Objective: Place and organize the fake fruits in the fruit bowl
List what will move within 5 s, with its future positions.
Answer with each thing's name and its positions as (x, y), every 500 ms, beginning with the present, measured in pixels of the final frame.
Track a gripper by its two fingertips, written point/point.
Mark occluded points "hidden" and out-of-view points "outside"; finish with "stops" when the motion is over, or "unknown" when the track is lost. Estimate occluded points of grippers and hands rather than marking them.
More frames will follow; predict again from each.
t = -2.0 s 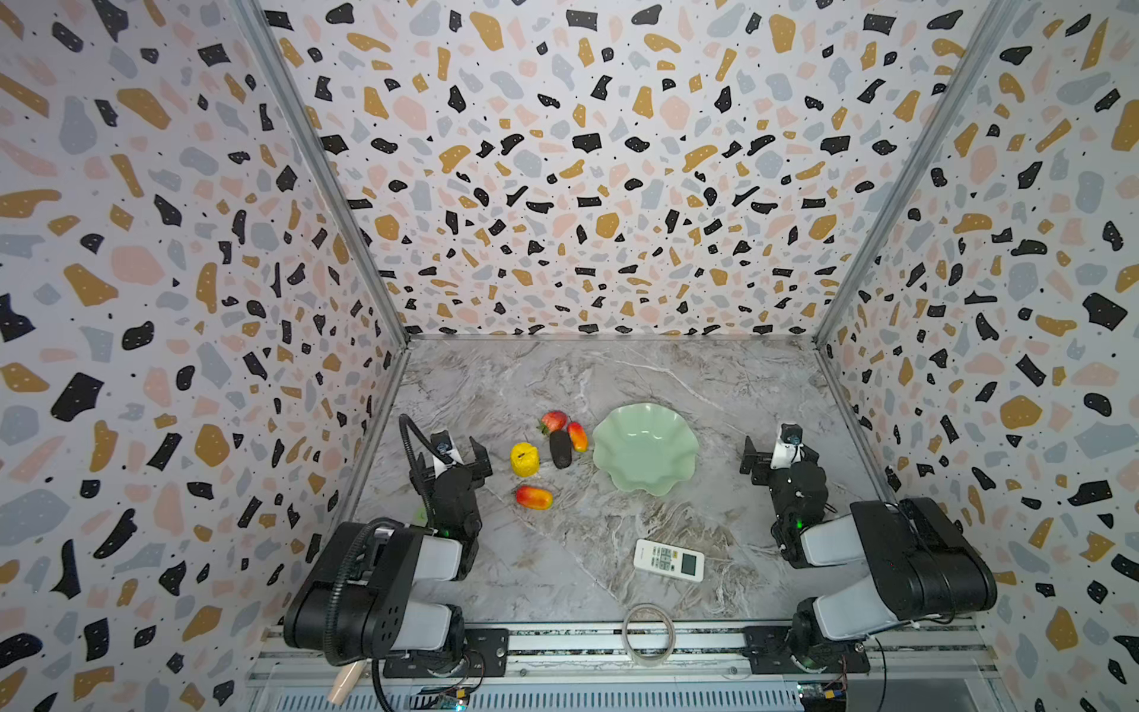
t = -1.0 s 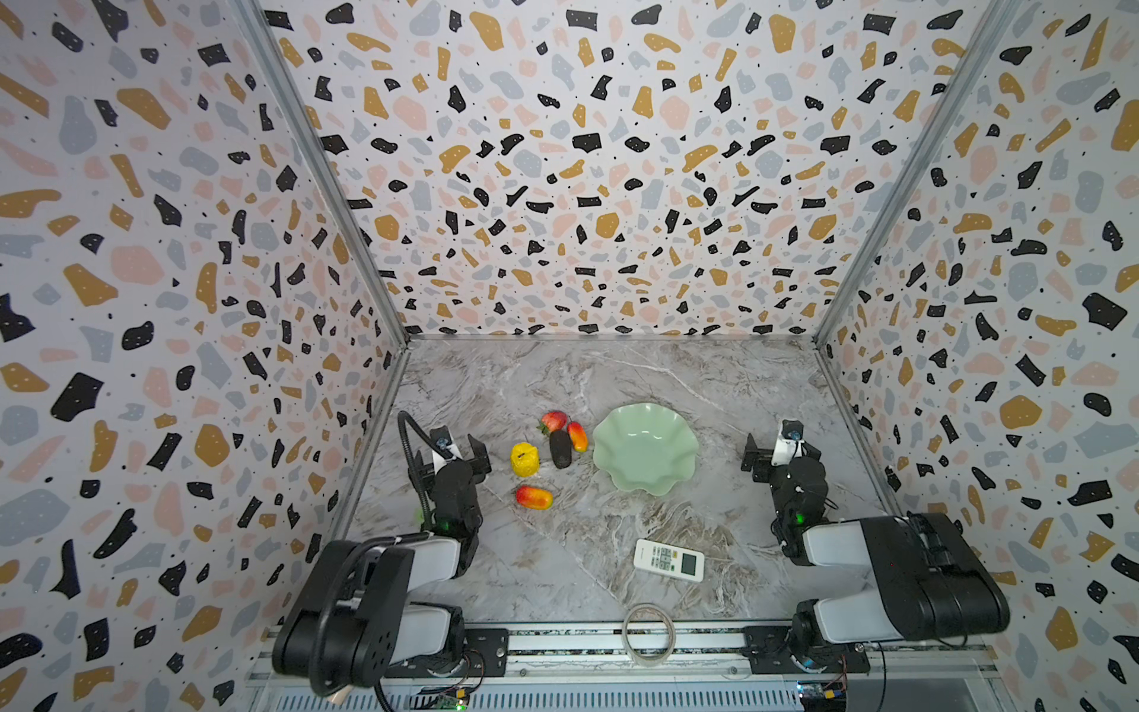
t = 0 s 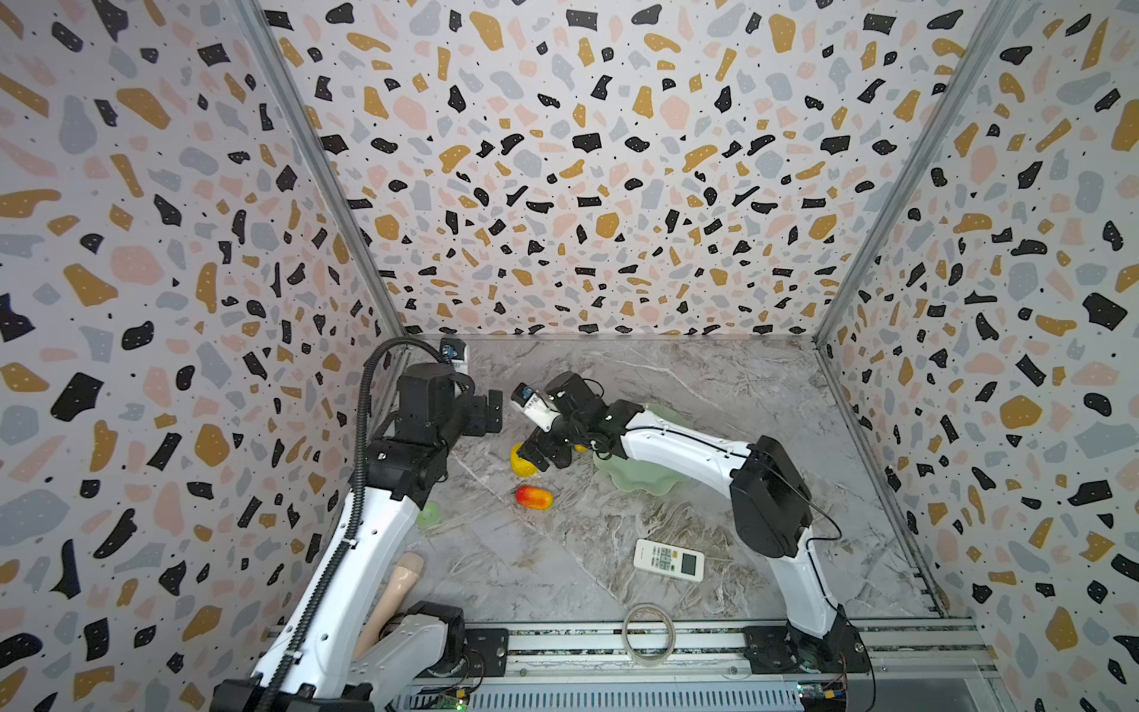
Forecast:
yellow fake fruit: (525, 457) (525, 457) (525, 457) (523, 461) (571, 437) (628, 415) (641, 433) (642, 436) (646, 443) stops
right gripper: (520, 452)/(543, 472) (507, 452)/(530, 470) (507, 460)/(529, 475) (509, 458)/(532, 472) (559, 431)/(581, 450) (617, 407)/(637, 431) (630, 422)/(646, 445) (613, 418)/(630, 441) (581, 410)/(600, 433) (541, 419)/(562, 441) (525, 425)/(543, 445)

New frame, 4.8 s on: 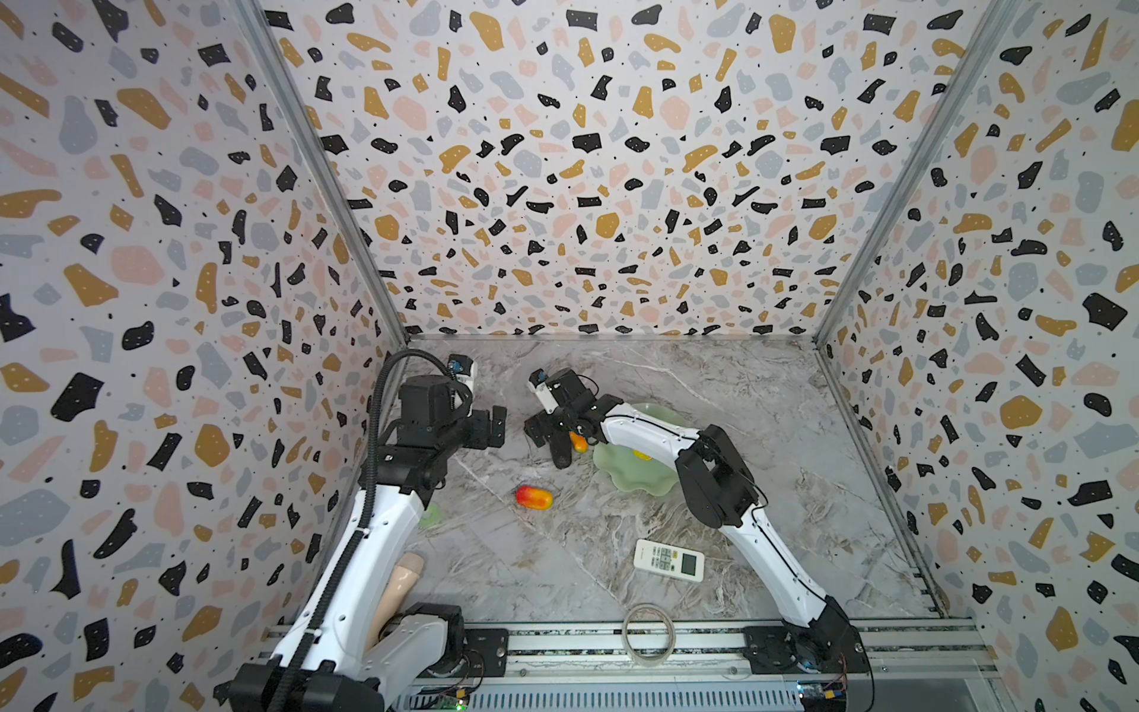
right gripper: (525, 425)/(543, 445) (524, 425)/(543, 445) (524, 421)/(543, 441) (527, 415)/(545, 435) (549, 407)/(569, 430) (580, 415)/(601, 441) (605, 434)/(626, 460) (607, 436)/(628, 461) (604, 437)/(628, 462) (573, 430)/(596, 455) (547, 440)/(568, 464)

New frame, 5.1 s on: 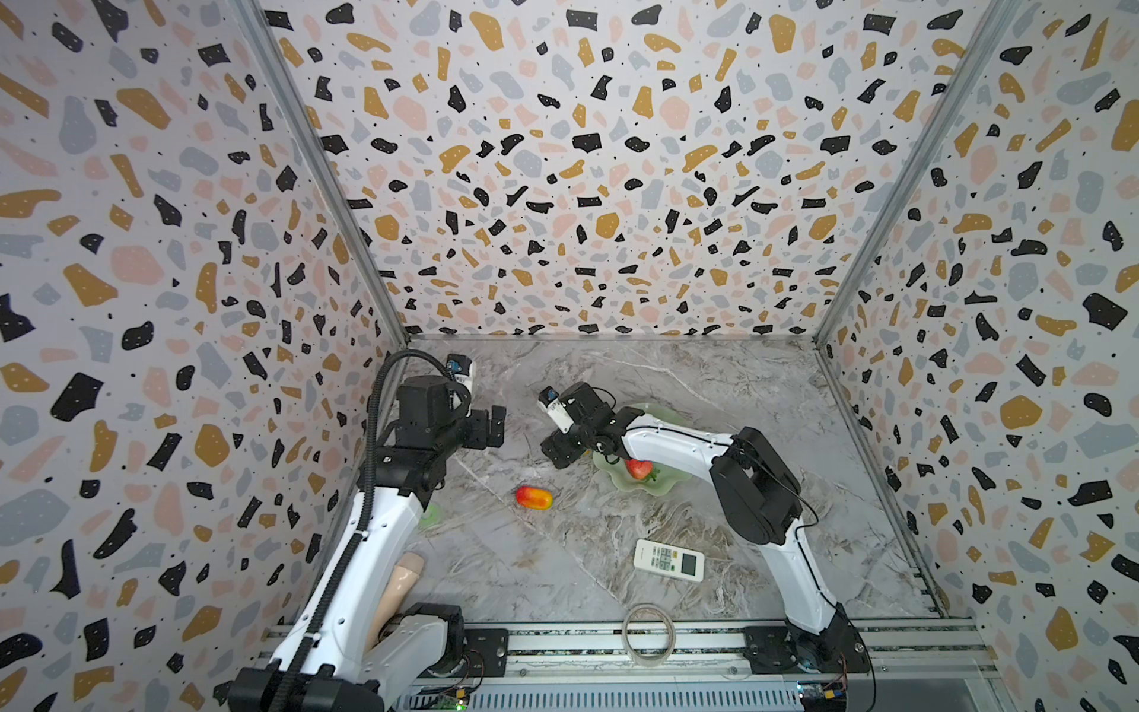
dark fake avocado: (561, 449) (559, 449) (565, 441) (576, 430) (647, 406) (679, 430) (672, 433) (670, 436) (663, 437) (657, 444) (657, 445)
right gripper: (541, 445)/(562, 468) (538, 445)/(559, 468) (545, 438)/(568, 461) (556, 426)/(582, 451) (629, 396)/(651, 430) (665, 418)/(683, 453) (658, 420)/(676, 456) (656, 421)/(672, 459) (650, 418)/(666, 456) (625, 409)/(642, 444) (562, 439)/(583, 461)

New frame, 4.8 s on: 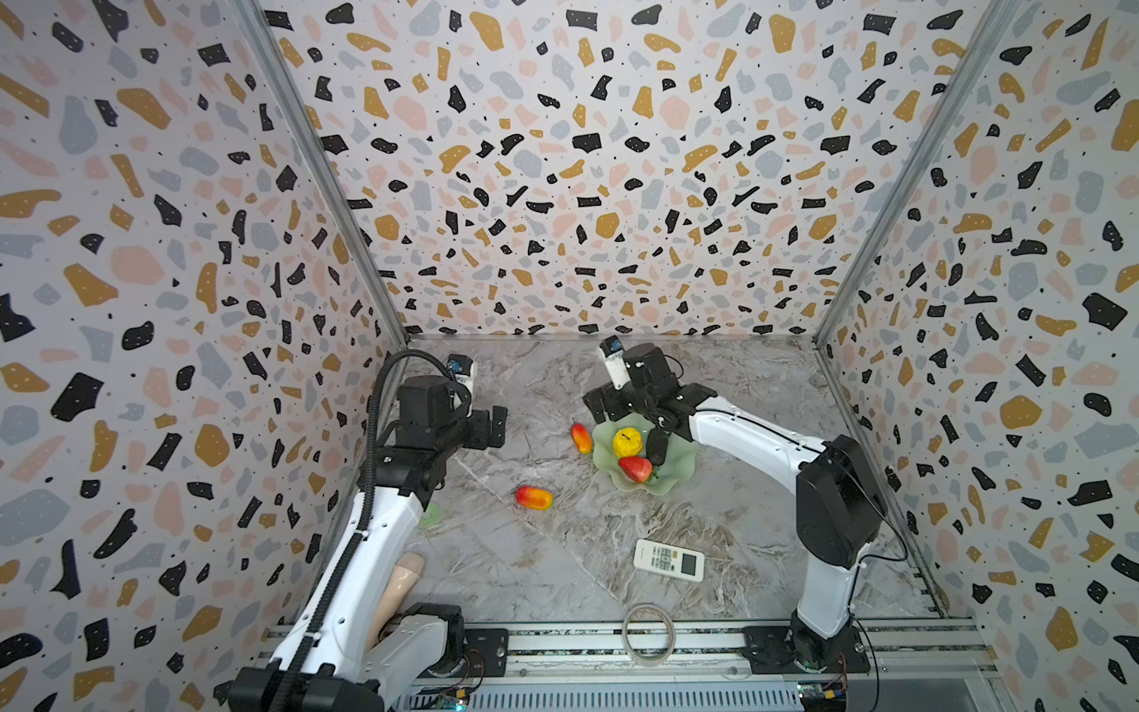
red-orange fake mango: (532, 497) (532, 497) (532, 497) (532, 497) (571, 457) (651, 416) (649, 418) (647, 419) (646, 420) hidden (646, 418)
right gripper: (584, 397)/(602, 422) (538, 487)/(561, 505) (522, 503)/(546, 518) (520, 500)/(543, 514) (560, 458)/(584, 477) (640, 410)/(657, 438) (638, 411)/(656, 438) (623, 403)/(639, 430) (589, 402)/(606, 427) (544, 419)/(564, 442) (548, 434)/(568, 457)

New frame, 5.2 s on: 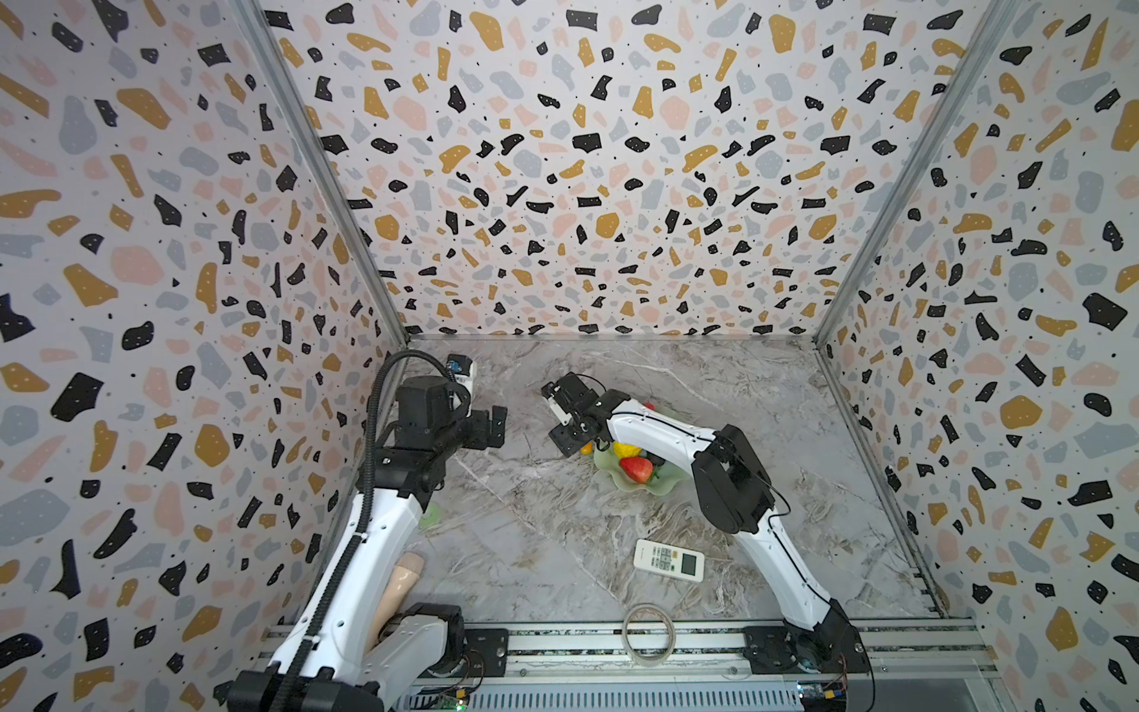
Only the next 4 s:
red-orange fake mango: (580, 438) (582, 441) (607, 439) (660, 438) (686, 447) (680, 453) stops
left gripper: (473, 411)/(500, 408) (473, 411)/(500, 408) (473, 411)/(500, 408) (473, 411)/(500, 408) (473, 411)/(500, 408) (448, 421)/(487, 411) (400, 440)/(463, 418) (409, 470)/(463, 449) (416, 456)/(470, 441)
right gripper: (550, 433)/(569, 456) (558, 434)/(576, 457) (587, 427)/(603, 454) (645, 421)/(657, 450) (673, 425)/(682, 456) (700, 417)/(728, 442) (755, 402)/(819, 413) (747, 440)/(804, 447) (747, 438)/(804, 445)

